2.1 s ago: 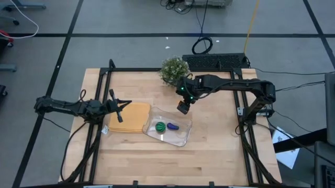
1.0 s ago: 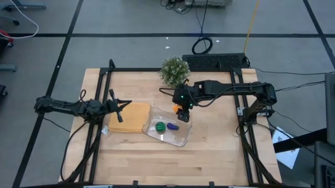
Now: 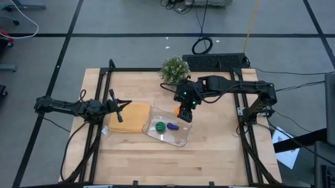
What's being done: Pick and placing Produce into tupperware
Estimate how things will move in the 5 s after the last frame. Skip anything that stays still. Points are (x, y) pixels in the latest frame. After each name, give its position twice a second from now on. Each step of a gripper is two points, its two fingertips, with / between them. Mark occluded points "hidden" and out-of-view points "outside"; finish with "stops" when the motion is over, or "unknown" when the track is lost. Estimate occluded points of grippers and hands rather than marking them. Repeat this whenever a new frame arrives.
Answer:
orange toy carrot: (179, 111) (178, 113) (177, 116) (176, 119) (173, 121) (171, 123) (169, 126) (169, 128) (169, 131) stops
robot's right gripper: (178, 116)/(179, 110) (178, 119)/(179, 112) (177, 123)/(178, 116) (176, 124)/(177, 117) (171, 125)/(173, 119) (168, 129)/(171, 123) (166, 132)/(169, 125) (167, 133)/(170, 127) stops

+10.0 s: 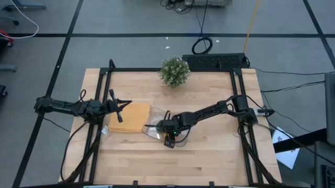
robot's right gripper: (168, 140)/(170, 134) (168, 140)/(170, 134) (168, 140)/(170, 134) (168, 139)/(170, 132) (168, 138)/(171, 131) (168, 138)/(171, 131) (168, 137)/(170, 130) (167, 132)/(167, 130) (168, 130)/(168, 130) (167, 130)/(167, 130) (164, 124)/(164, 124)

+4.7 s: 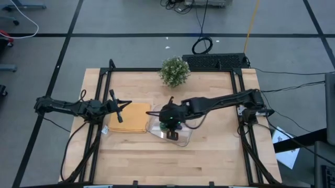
robot's right gripper: (164, 127)/(164, 127) (166, 120)/(166, 120) (173, 110)/(173, 110) (182, 109)/(182, 109) (196, 113)/(196, 113) (202, 107)/(202, 107) (208, 102)/(208, 102) (214, 101)/(214, 101) (212, 109)/(212, 109) (211, 107)/(211, 107) (214, 107)/(214, 107)

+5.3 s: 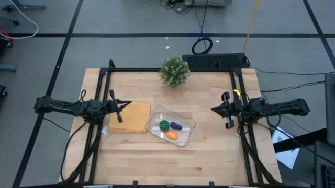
robot's left gripper: (132, 102)/(132, 102) (132, 101)/(132, 101) (134, 104)/(134, 105) (133, 101)/(133, 101) (133, 98)/(133, 99) (132, 94)/(132, 94) stops

